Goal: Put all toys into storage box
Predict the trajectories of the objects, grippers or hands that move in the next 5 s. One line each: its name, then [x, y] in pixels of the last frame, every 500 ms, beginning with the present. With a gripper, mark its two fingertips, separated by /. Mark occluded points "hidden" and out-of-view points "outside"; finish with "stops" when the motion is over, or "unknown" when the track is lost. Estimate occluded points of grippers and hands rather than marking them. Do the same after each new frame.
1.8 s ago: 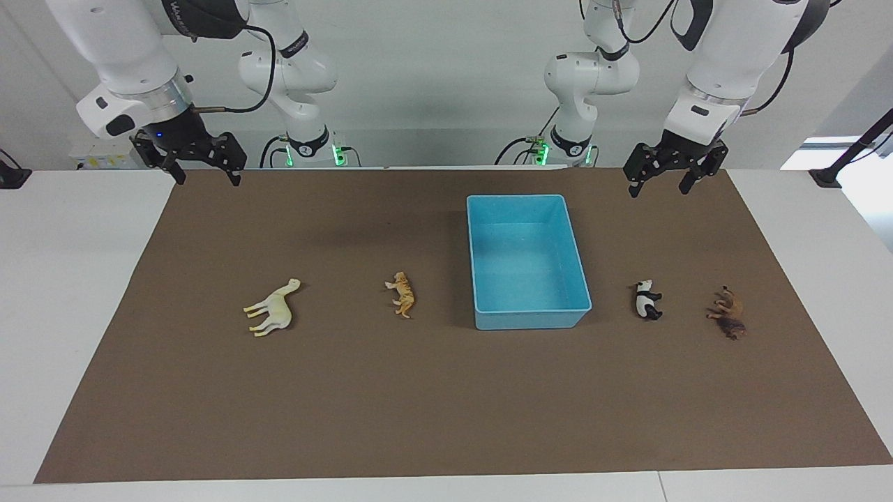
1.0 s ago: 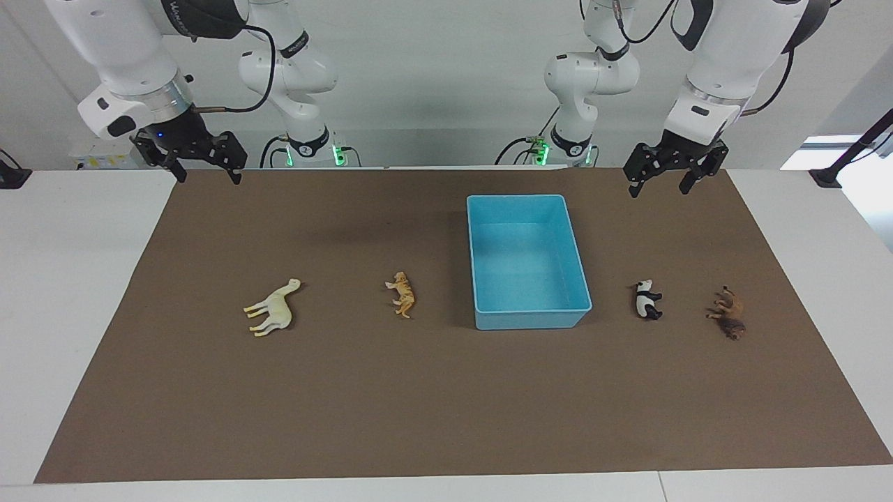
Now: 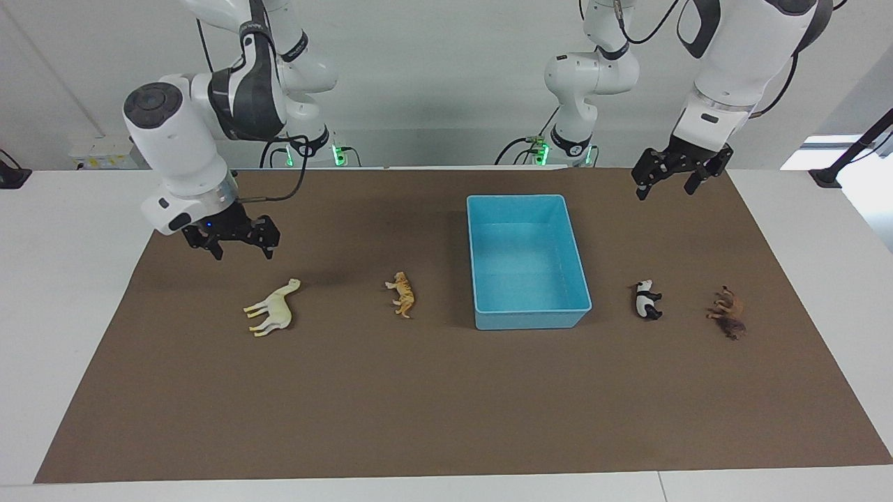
cream toy llama: [275, 308] [275, 308] [275, 308] [274, 312] [273, 315] [264, 311] [271, 280] [357, 237] [486, 222] [522, 258] [527, 259]
black and white toy panda: [647, 300] [647, 300] [647, 300] [650, 301] [652, 302] [628, 288] [533, 272] [487, 273] stops
robot's left gripper: [644, 197]/[688, 191] [666, 251]/[707, 247] [642, 290]/[679, 286] [627, 287]/[660, 283] [638, 292]/[652, 290] [622, 275]/[636, 270] [524, 255]/[545, 248] [611, 254]/[649, 243] [701, 290]/[736, 279] [720, 331]/[755, 320] [725, 335]/[760, 326]
robot's right gripper: [221, 256]/[268, 255] [239, 301]/[283, 298] [250, 319]/[291, 312] [257, 322]/[297, 316] [269, 324]/[290, 321] [259, 323]/[281, 320] [255, 287]/[280, 283] [353, 243]/[378, 242] [497, 222]/[519, 219] [502, 239]/[534, 239] [444, 249]/[488, 254]

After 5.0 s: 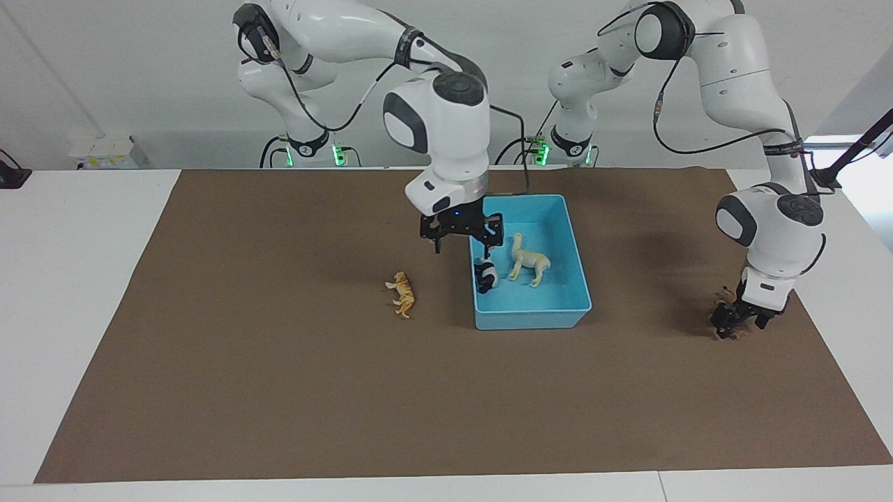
orange toy tiger: [403, 294] [403, 294] [403, 294] [403, 295] [403, 294] [430, 273] [516, 245] [518, 260] stops
brown toy lion: [728, 314] [722, 310] [643, 284] [570, 270] [532, 292] stops
robot's left gripper: [725, 335]/[760, 326] [729, 335]/[744, 331] [693, 322]/[707, 314] [562, 279]/[575, 269] [578, 268]/[607, 243] [644, 199]/[685, 187] [646, 193]/[689, 185] [644, 187]/[688, 187] [641, 187]/[686, 187] [637, 187]/[682, 188] [634, 195]/[679, 195]
robot's right gripper: [442, 251]/[486, 256] [379, 299]/[418, 294] [377, 301]/[415, 292] [380, 299]/[416, 290] [393, 297]/[406, 294] [424, 275]/[437, 274] [518, 244]/[533, 241] [493, 226]/[537, 224] [337, 262]/[389, 258] [230, 251]/[282, 251] [197, 182]/[250, 185]

